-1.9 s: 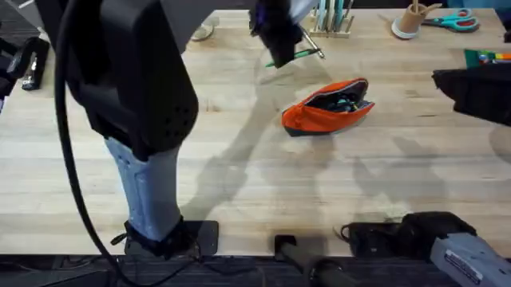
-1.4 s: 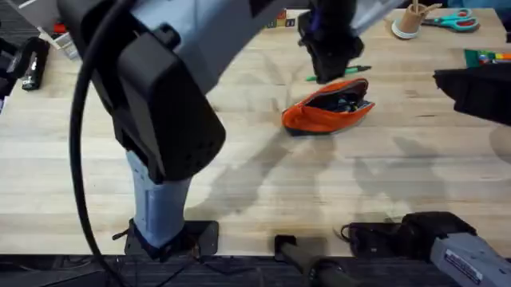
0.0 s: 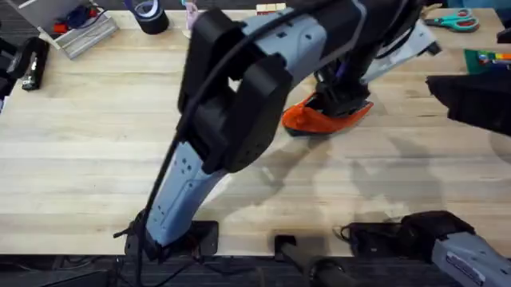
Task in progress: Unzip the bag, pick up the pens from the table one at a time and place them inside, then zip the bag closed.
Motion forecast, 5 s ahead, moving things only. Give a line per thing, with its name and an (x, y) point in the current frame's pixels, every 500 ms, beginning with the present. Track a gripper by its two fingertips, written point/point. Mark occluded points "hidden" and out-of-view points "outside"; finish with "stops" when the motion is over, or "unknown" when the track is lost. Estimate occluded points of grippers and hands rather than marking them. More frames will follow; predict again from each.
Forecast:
robot's left gripper: (325, 111)/(325, 111) (318, 101)/(330, 121) (318, 97)/(336, 126) (328, 64)/(350, 93) (302, 42)/(322, 71) (279, 16)/(300, 46) (250, 7)/(274, 33) (227, 21)/(248, 47) (210, 12)/(233, 40) stops
robot's right gripper: (434, 73)/(501, 34) (436, 74)/(504, 33) (436, 74)/(504, 33) (436, 74)/(504, 33) (436, 74)/(504, 33) (436, 74)/(504, 33) (439, 61)/outside (413, 56)/(473, 26) (371, 21)/(419, 10) (338, 3)/outside (307, 29)/(339, 27)

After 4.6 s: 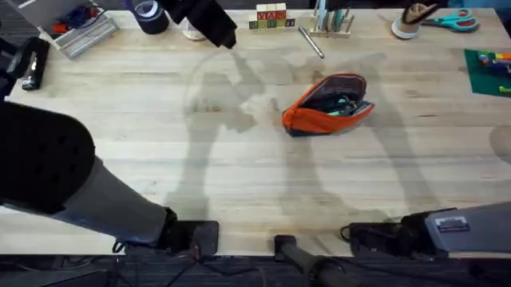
robot's right gripper: (332, 3)/outside (302, 32)/(333, 31) (303, 42)/(334, 40) (298, 45)/(329, 43) (299, 44)/(330, 43) (298, 50)/(328, 50) (302, 48)/(324, 48) (315, 47)/(317, 47) (316, 47)/(316, 47) (316, 47)/(316, 47) (317, 40)/(317, 40)

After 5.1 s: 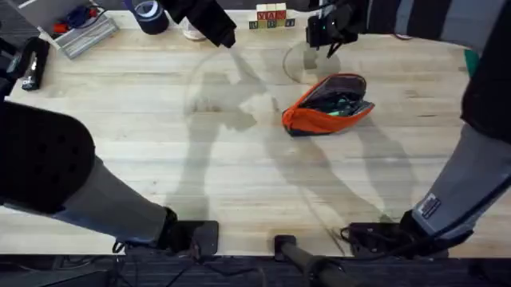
silver pen: hidden hidden hidden hidden hidden hidden (346, 91) (341, 100) (338, 105) stops
robot's right gripper: (318, 36)/(318, 36) (328, 5)/(328, 5) outside outside (382, 65)/(382, 64) (380, 84)/(380, 84) (369, 87)/(369, 87) (354, 94)/(354, 94) (347, 104)/(347, 104) (353, 126)/(336, 96) (348, 129)/(333, 97)

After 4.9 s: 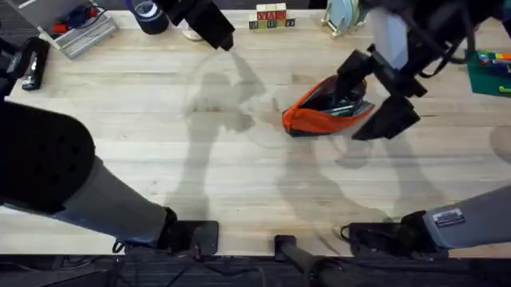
robot's left gripper: (207, 13)/(230, 42) (207, 13)/(230, 42) (207, 13)/(230, 42) (207, 13)/(230, 42) (207, 14)/(230, 43) (216, 17)/(224, 56) (221, 54)/(218, 89) (230, 85)/(224, 118) stops
robot's right gripper: (353, 135)/(335, 103) (347, 104)/(341, 65) (355, 61)/(373, 18) (364, 36)/(399, 13) (367, 33)/(409, 18) (332, 78)/(375, 58) (329, 84)/(374, 65) (326, 71)/(374, 68) (301, 96)/(350, 99) (295, 118)/(350, 120) (293, 117)/(346, 123)

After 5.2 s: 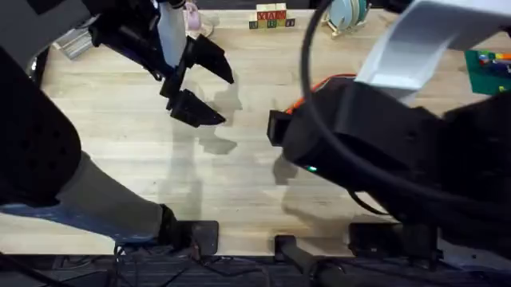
orange zippered bag: (329, 106) hidden hidden hidden hidden hidden hidden hidden hidden (325, 96) (323, 95)
robot's right gripper: (289, 119)/(340, 125) (283, 124)/(328, 130) (274, 122)/(315, 130) (265, 115)/(303, 125) (275, 111)/(305, 121) (286, 114)/(296, 118) (290, 117)/(290, 117) (291, 114)/(291, 114) (291, 90)/(291, 90) (294, 77)/(294, 77) (289, 82)/(289, 82)

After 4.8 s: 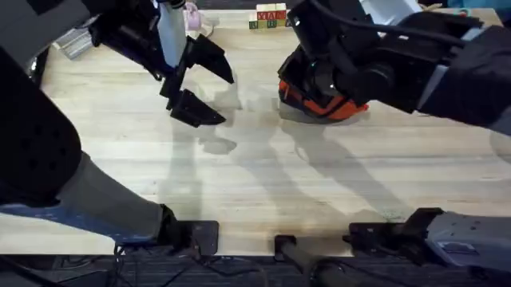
orange zippered bag: (324, 95) (320, 99) (315, 103) stops
robot's left gripper: (233, 83)/(226, 116) (233, 83)/(226, 116) (233, 79)/(226, 113) (233, 78)/(226, 113) (236, 74)/(230, 109) (247, 73)/(242, 107) (269, 84)/(263, 112) (291, 88)/(285, 113) (291, 100)/(291, 100) stops
robot's right gripper: (291, 80)/(291, 80) (287, 83)/(287, 83) (284, 85)/(284, 85) (284, 85)/(284, 85) (284, 84)/(284, 84) (284, 83)/(284, 83) (284, 83)/(284, 83) (284, 83)/(284, 83) (283, 84)/(283, 84) (284, 83)/(284, 83) (300, 84)/(300, 84)

